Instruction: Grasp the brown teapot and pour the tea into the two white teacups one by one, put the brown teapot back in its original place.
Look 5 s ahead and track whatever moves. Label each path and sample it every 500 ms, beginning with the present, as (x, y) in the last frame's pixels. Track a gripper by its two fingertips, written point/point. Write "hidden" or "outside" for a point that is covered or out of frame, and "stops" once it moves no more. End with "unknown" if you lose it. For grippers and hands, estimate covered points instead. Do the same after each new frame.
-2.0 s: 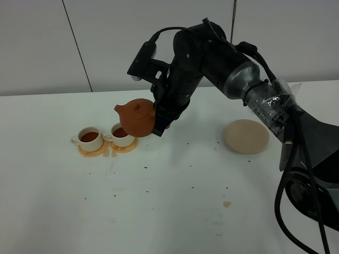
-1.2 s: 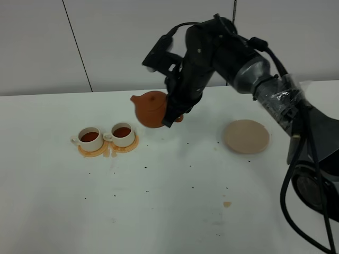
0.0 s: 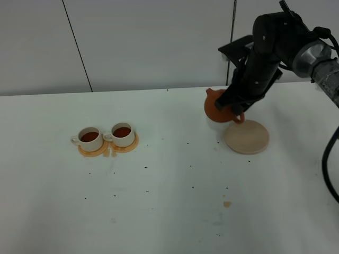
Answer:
brown teapot: (222, 106) (239, 121) (239, 123) (242, 119) (244, 121) (245, 125) (246, 129) stops
black robot gripper: (218, 107)/(233, 110) (239, 117)/(254, 126) (241, 129)/(255, 134) (241, 130)/(255, 133) (243, 138)/(256, 138) (243, 140)/(256, 140) (244, 143)/(257, 143) (244, 145)/(257, 145) (244, 145)/(257, 146) (243, 144)/(260, 146) (245, 134)/(264, 137)

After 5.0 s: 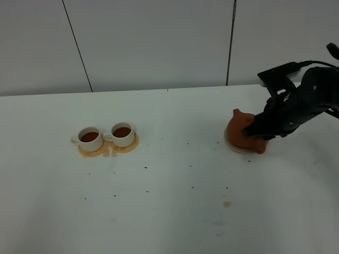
black robot gripper: (245, 134)/(264, 137) (273, 116)/(288, 107) (328, 145)/(335, 111) outside outside outside outside outside outside outside outside

